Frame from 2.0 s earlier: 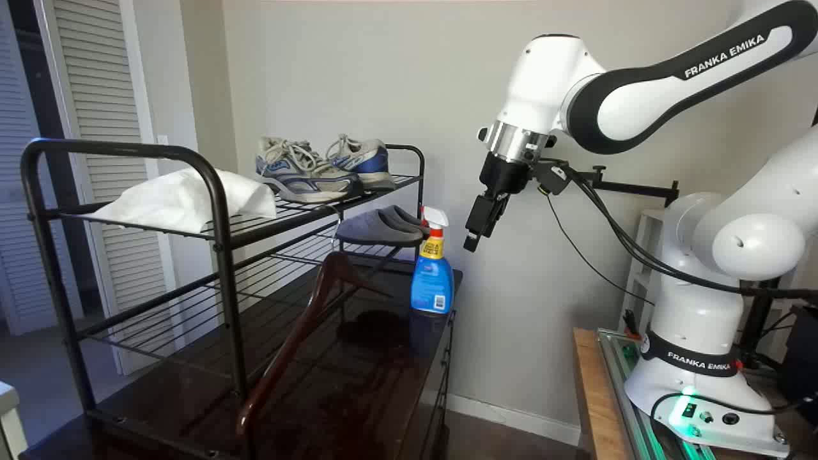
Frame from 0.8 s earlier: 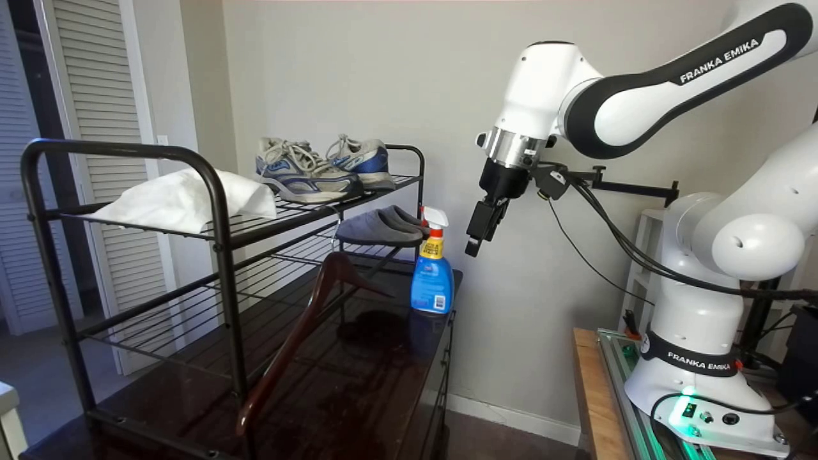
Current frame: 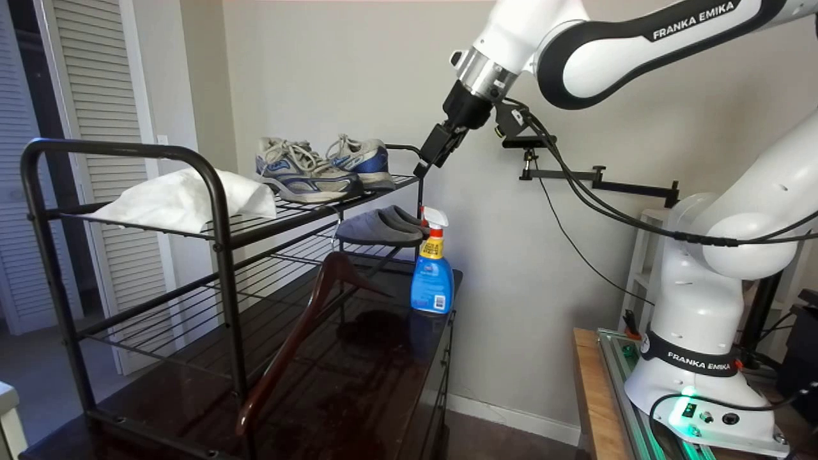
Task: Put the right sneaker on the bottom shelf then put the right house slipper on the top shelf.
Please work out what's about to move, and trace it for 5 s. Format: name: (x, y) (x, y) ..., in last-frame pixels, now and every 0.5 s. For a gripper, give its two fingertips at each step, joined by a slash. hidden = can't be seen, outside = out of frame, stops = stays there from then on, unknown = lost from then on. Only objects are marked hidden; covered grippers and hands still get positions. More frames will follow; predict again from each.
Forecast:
white and blue sneaker: (351, 164) (351, 164) (351, 164) (350, 164) (348, 163) (343, 154) (359, 122) (390, 141) (425, 179) (460, 217) (433, 223)
gripper: (435, 166)/(418, 176) (396, 153)/(368, 158) (391, 147)/(356, 154) (382, 169)/(348, 178) (376, 166)/(349, 174) (369, 160)/(345, 168) (393, 112)/(372, 120) (447, 126)/(439, 137) (513, 155)/(514, 168) (502, 193)/(500, 208) (466, 214)/(454, 228)

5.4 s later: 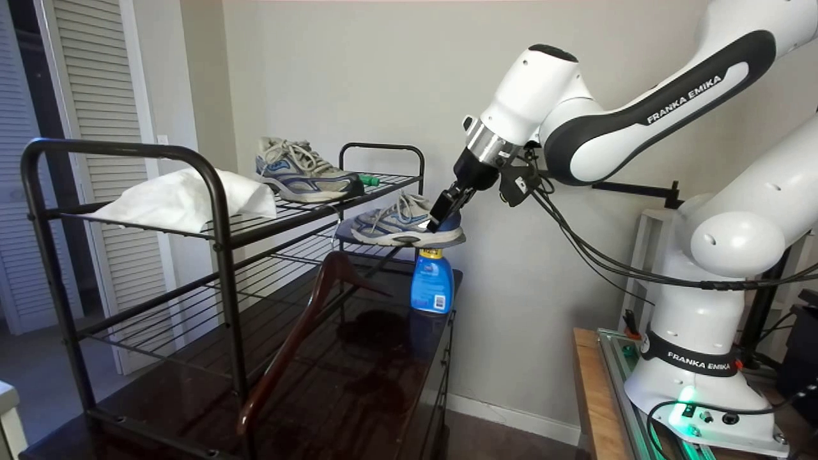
white and blue sneaker: (408, 225) (381, 236) (371, 234) (371, 234) (372, 235) (366, 231) (358, 232) (350, 236) (349, 244) (350, 244) (362, 244)
gripper: (445, 219)/(430, 229) (420, 231)/(406, 242) (408, 229)/(394, 241) (408, 233)/(394, 246) (409, 231)/(393, 243) (402, 226)/(385, 237) (392, 226)/(374, 236) (384, 230)/(366, 241) (380, 223)/(356, 237) (377, 226)/(356, 240) (397, 220)/(378, 234)

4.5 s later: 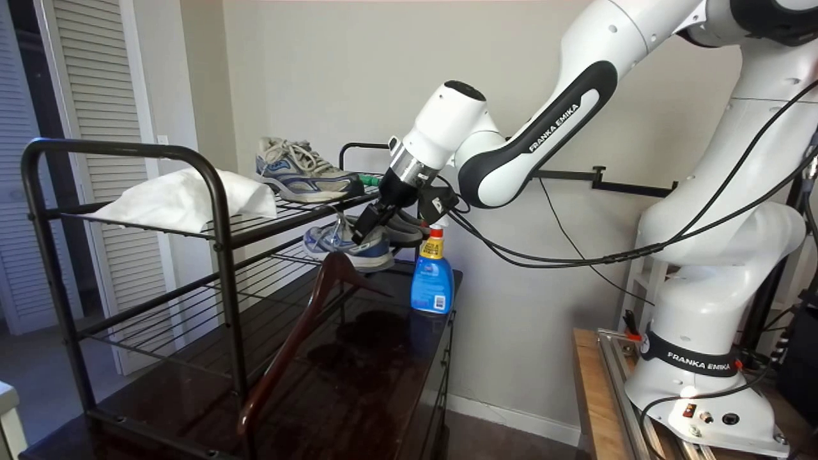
gripper: (376, 228)/(355, 241) (401, 217)/(382, 231) (446, 179)/(428, 195) (449, 179)/(435, 195) (446, 178)/(434, 193) (451, 191)/(450, 202) (451, 200)/(449, 204) (451, 203)/(448, 208) (448, 208)/(446, 214) (435, 213)/(427, 218) (431, 212)/(422, 216)

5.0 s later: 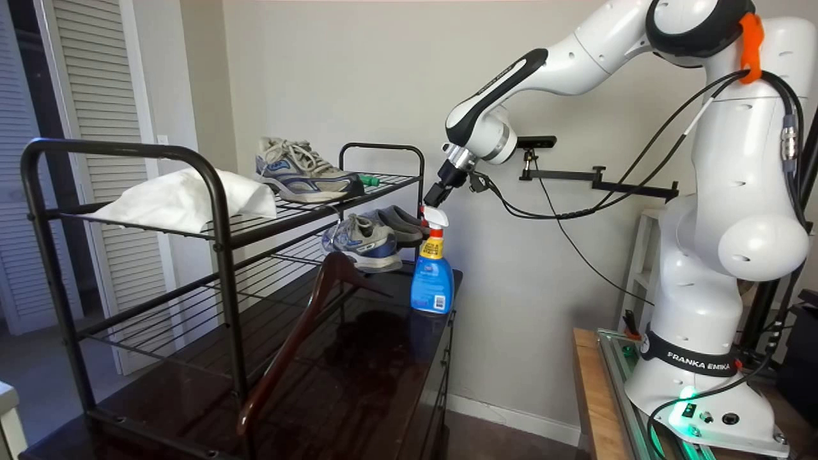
gray house slipper: (396, 222) (396, 222) (396, 222) (396, 222) (397, 222) (414, 217) (440, 202) (472, 191) (471, 162) (428, 135) (401, 134)
gripper: (431, 212)/(422, 216) (423, 211)/(417, 211) (420, 220)/(412, 222) (409, 221)/(403, 223) (406, 223)/(405, 223) (420, 219)/(419, 219) (448, 203)/(448, 203) (480, 191)/(480, 192) (476, 157)/(475, 157) (438, 134)/(437, 134) (398, 141)/(397, 140)

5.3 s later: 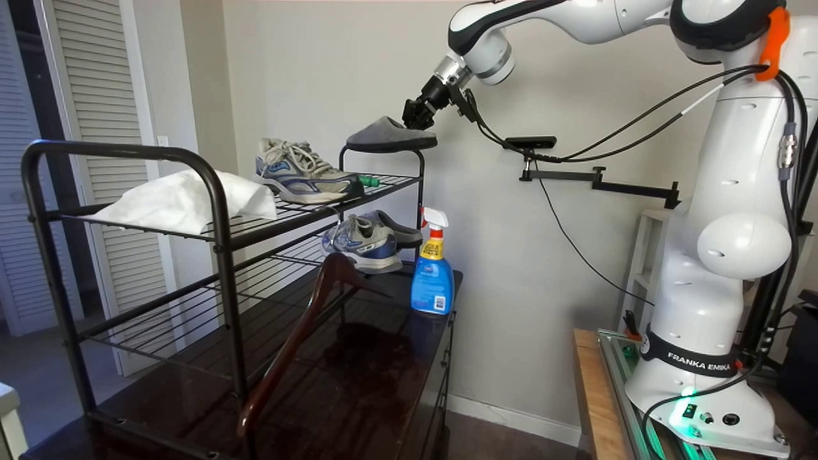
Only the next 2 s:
gray house slipper: (390, 137) (378, 142) (356, 144) (344, 159) (340, 167)
gripper: (401, 140)/(400, 139) (390, 145)/(389, 144) (369, 143)/(368, 143) (352, 163)/(351, 163) (342, 170)/(341, 170)

